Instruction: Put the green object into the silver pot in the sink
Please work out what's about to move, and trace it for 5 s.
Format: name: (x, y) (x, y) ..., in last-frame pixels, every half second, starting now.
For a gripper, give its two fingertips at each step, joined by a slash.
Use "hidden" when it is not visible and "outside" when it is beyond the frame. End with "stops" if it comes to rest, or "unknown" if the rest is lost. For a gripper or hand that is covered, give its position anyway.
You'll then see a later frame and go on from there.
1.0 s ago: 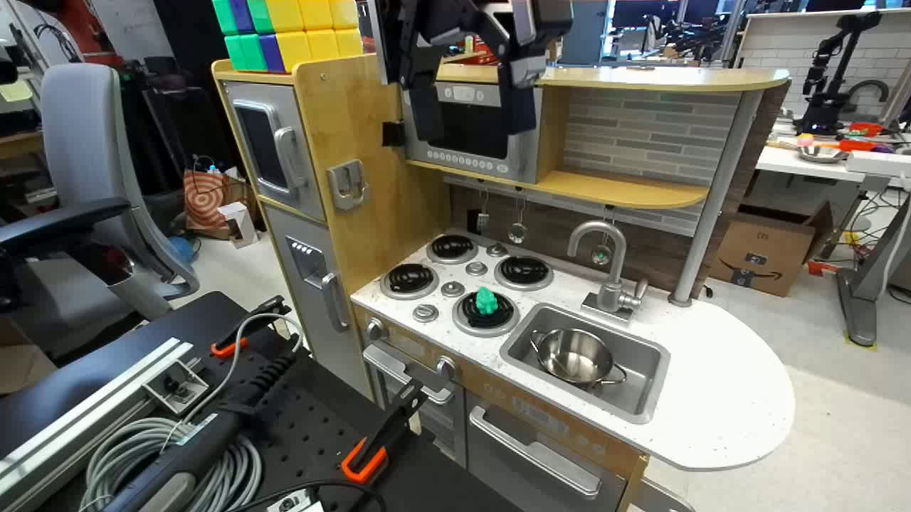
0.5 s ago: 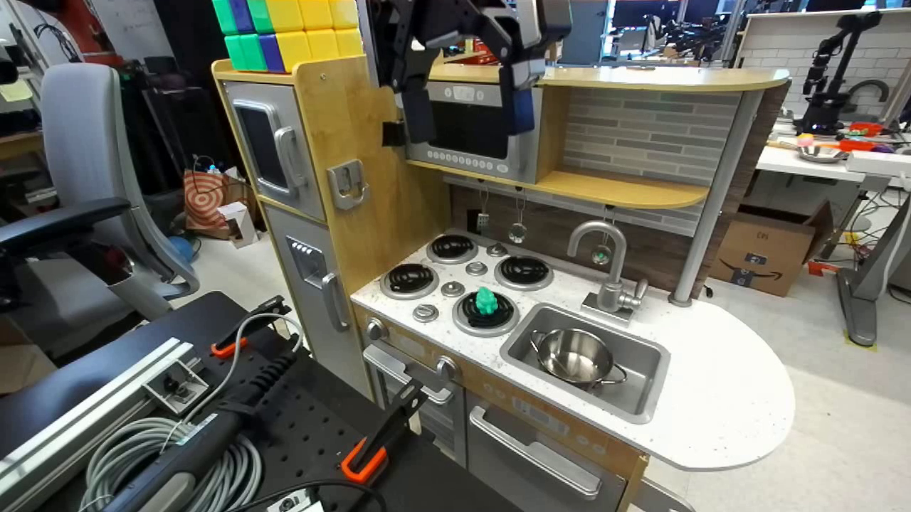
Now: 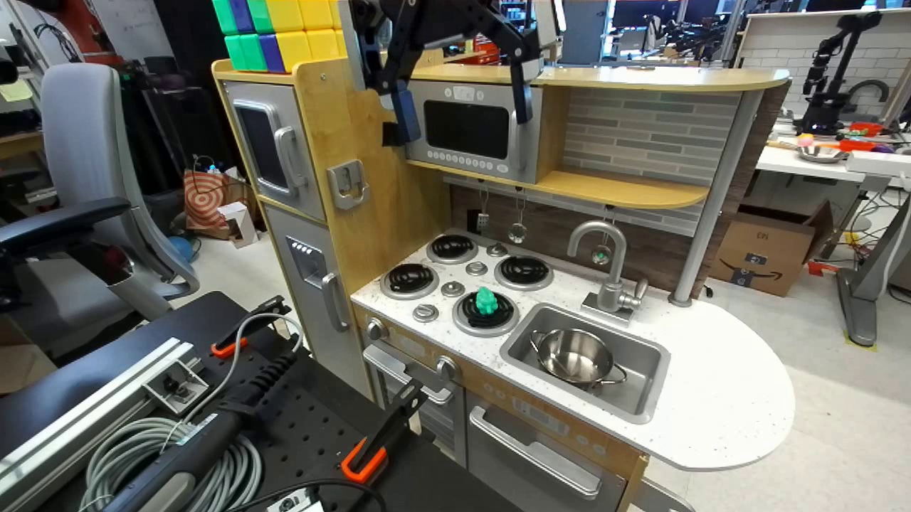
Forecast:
gripper: (520, 123)/(417, 140) (507, 122)/(405, 139) (494, 113)/(407, 128) (455, 175)/(389, 170) (500, 207)/(442, 199) (511, 214)/(451, 211) (500, 220)/(446, 220) (507, 261)/(461, 255) (518, 278)/(473, 273) (523, 291)/(475, 291) (493, 308)/(448, 302)

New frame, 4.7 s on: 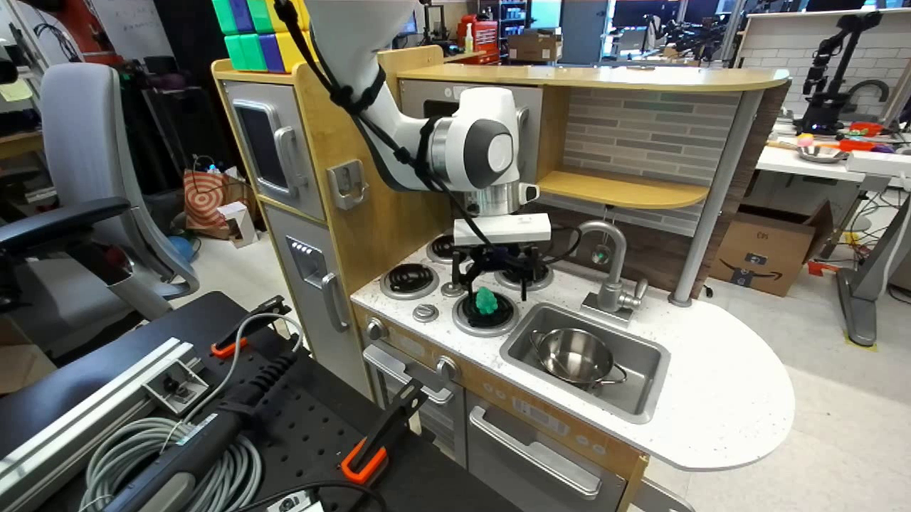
green toy grapes: (485, 302) (485, 302) (485, 302) (485, 302) (485, 302) (485, 301) (485, 301) (484, 300) (505, 303) (532, 307) (559, 311)
gripper: (522, 298)/(474, 300) (482, 310)/(439, 300) (491, 302)/(449, 292) (505, 303)/(461, 294) (505, 284)/(463, 274) (507, 296)/(466, 286) (503, 307)/(474, 300) (492, 306)/(476, 302) (555, 345)/(551, 343) (595, 343)/(591, 340) (574, 321)/(571, 319)

